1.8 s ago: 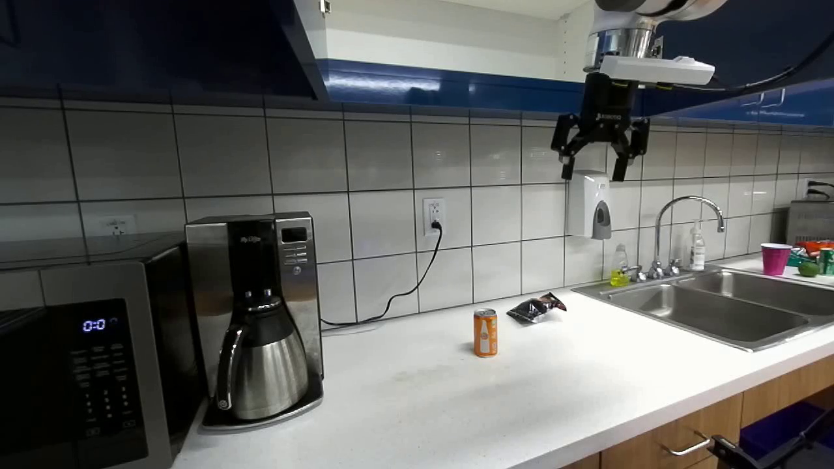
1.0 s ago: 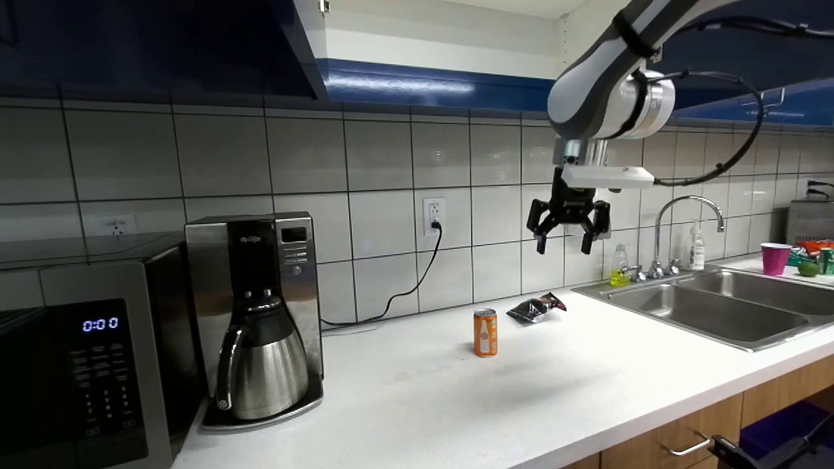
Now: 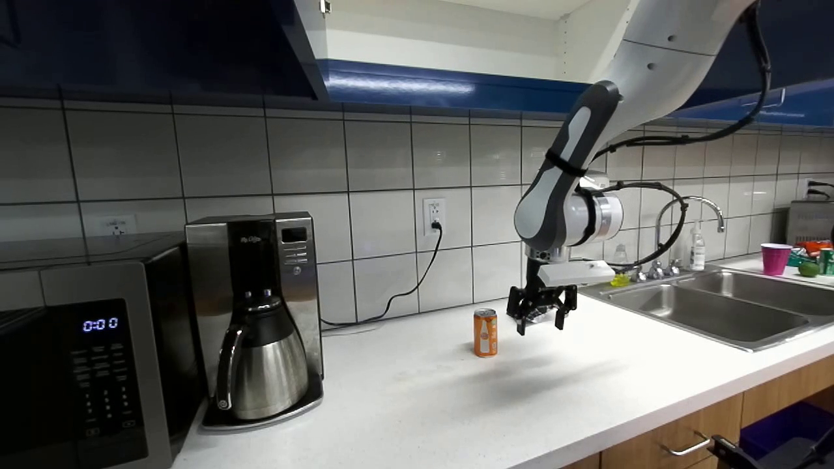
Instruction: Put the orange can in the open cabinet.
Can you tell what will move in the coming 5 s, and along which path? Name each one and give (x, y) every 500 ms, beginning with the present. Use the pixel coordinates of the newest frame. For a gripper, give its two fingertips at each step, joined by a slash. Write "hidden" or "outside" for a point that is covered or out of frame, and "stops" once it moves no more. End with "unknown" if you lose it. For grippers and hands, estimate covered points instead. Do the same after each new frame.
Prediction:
gripper: (557, 327)/(523, 333) (555, 332)/(521, 339) (554, 332)/(521, 339) (538, 333)/(505, 341) (531, 337)/(499, 344) (520, 335)/(489, 342) (510, 332)/(480, 339) (505, 331)/(475, 337) (500, 331)/(470, 337) (492, 331)/(468, 336) (488, 331)/(469, 335)

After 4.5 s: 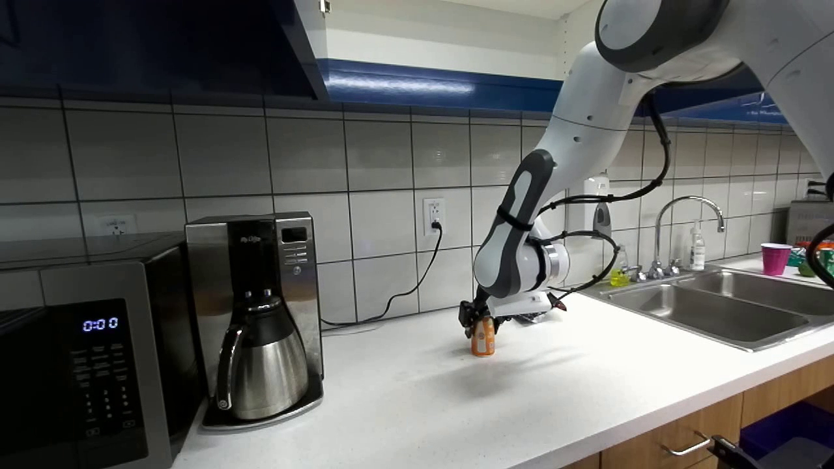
orange can: (483, 334) (480, 332) (480, 332) (489, 322) (498, 313) (510, 297) (518, 271) (519, 235) (514, 196) (504, 164) (499, 138)
gripper: (492, 331)/(468, 336) (488, 331)/(469, 335) (489, 331)/(469, 335) (497, 326)/(477, 330) (508, 315)/(488, 319) (519, 301)/(498, 305) (529, 276)/(507, 279) (531, 241)/(509, 243) (527, 200)/(503, 201) (516, 169)/(491, 168) (512, 146)/(487, 145)

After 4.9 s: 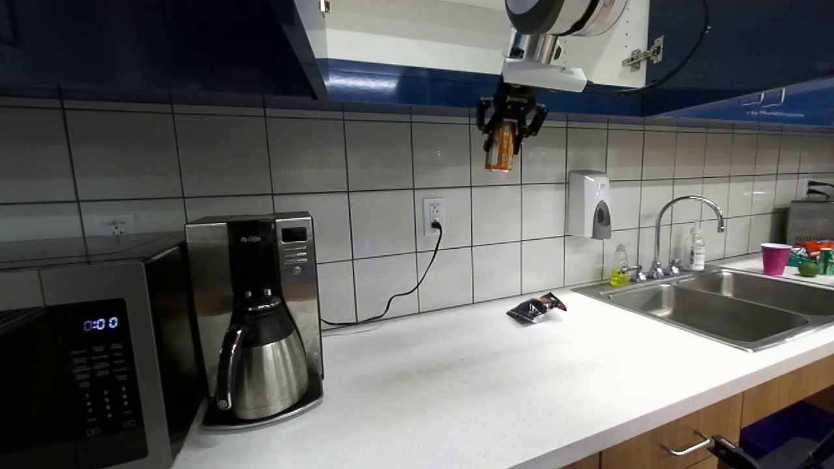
orange can: (500, 145) (497, 120) (493, 95) (492, 74) (491, 59) (487, 50) (483, 40) (477, 46) (472, 51) stops
gripper: (513, 152)/(487, 150) (510, 128)/(484, 126) (504, 103)/(477, 100) (503, 79)/(476, 76) (506, 65)/(478, 63) (507, 53)/(479, 51) (496, 48)/(469, 46) (486, 55)/(460, 53) (486, 58)/(456, 57) stops

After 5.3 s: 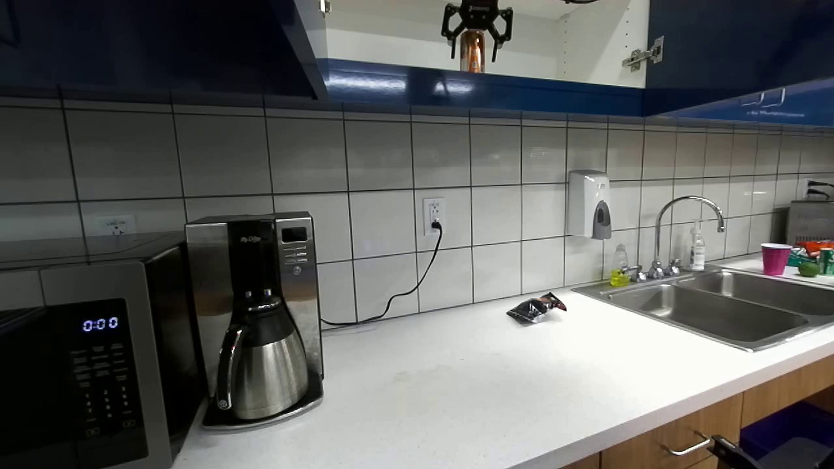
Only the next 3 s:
gripper: (492, 59)/(455, 57) (495, 64)/(458, 61) (511, 63)/(473, 59) (531, 66)/(491, 62) (545, 104)/(504, 100) (552, 162)/(512, 161) (552, 201)/(513, 201)

